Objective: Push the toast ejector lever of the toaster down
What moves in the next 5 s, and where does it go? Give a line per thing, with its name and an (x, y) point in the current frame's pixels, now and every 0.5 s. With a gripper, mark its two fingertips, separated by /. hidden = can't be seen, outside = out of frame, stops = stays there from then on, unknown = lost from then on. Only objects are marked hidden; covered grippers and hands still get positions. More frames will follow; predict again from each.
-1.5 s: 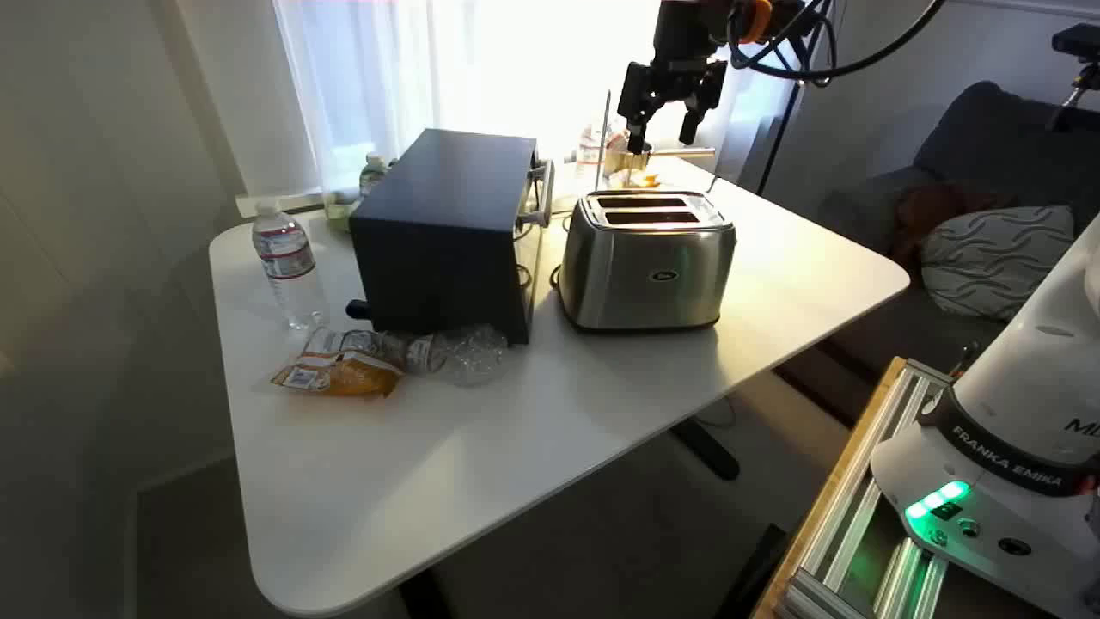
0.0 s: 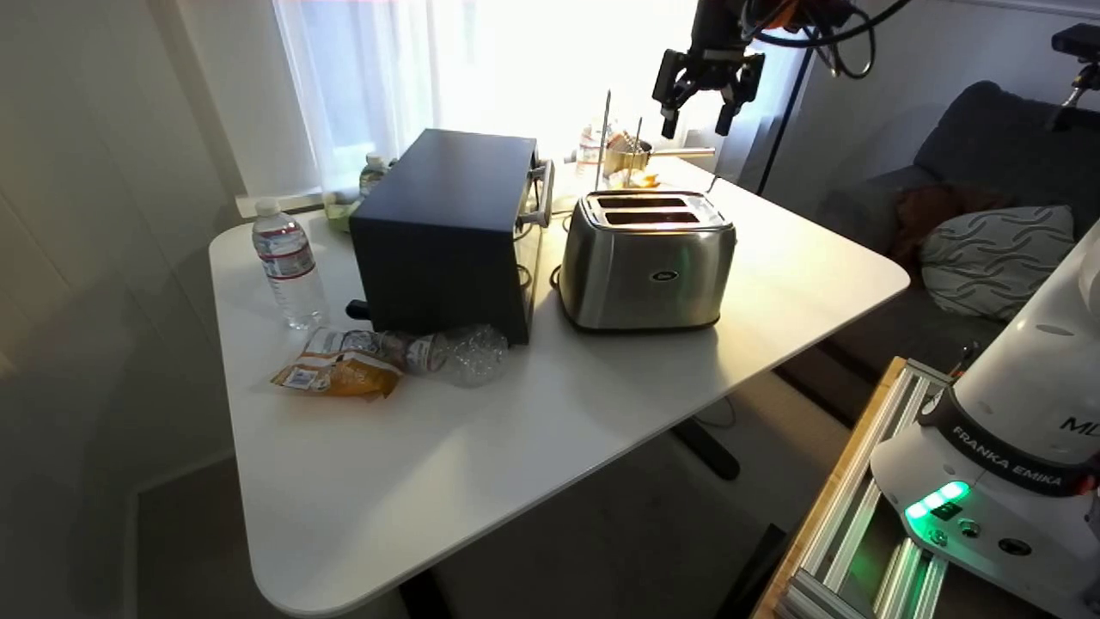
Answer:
gripper: (720, 133)/(670, 137) (776, 135)/(724, 137) (790, 150)/(737, 152) (788, 153)/(736, 156) (795, 173)/(753, 174) (772, 208)/(759, 209) (748, 222)/(748, 222) (731, 228)/(731, 228) (728, 233)/(727, 233) (733, 245)/(733, 245) (731, 249)/(731, 249)

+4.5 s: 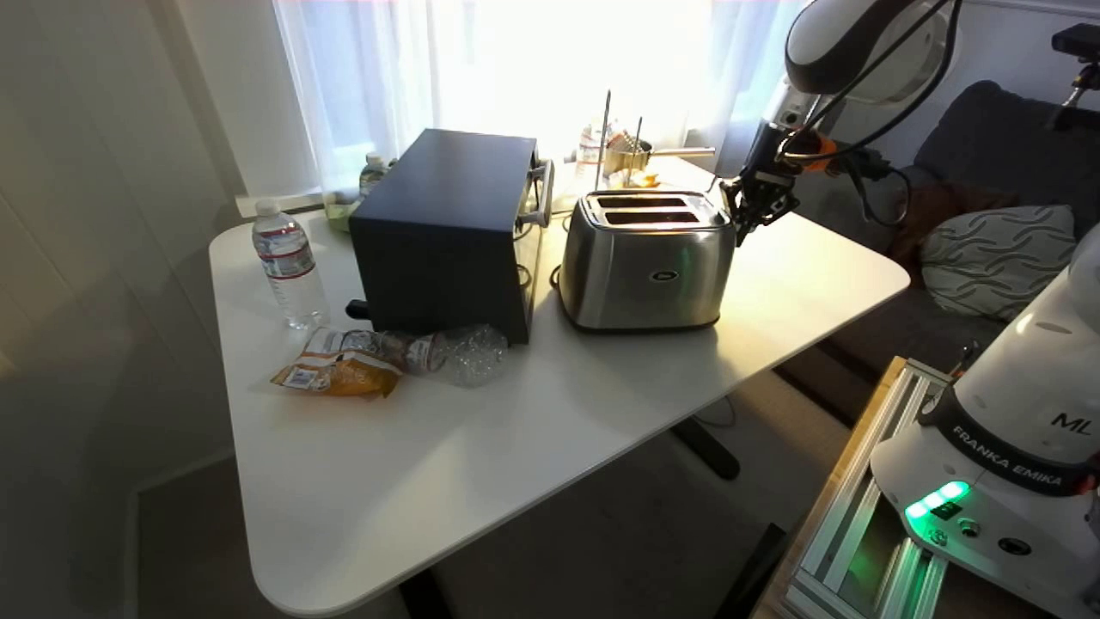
gripper: (733, 245)/(733, 244) (731, 248)/(731, 248) (728, 263)/(728, 263) (728, 264)/(728, 263) (730, 288)/(730, 288) (725, 283)/(725, 283) (725, 284)/(725, 284) (729, 297)/(729, 297) (728, 280)/(728, 280) (746, 233)/(745, 233) (785, 162)/(769, 159)

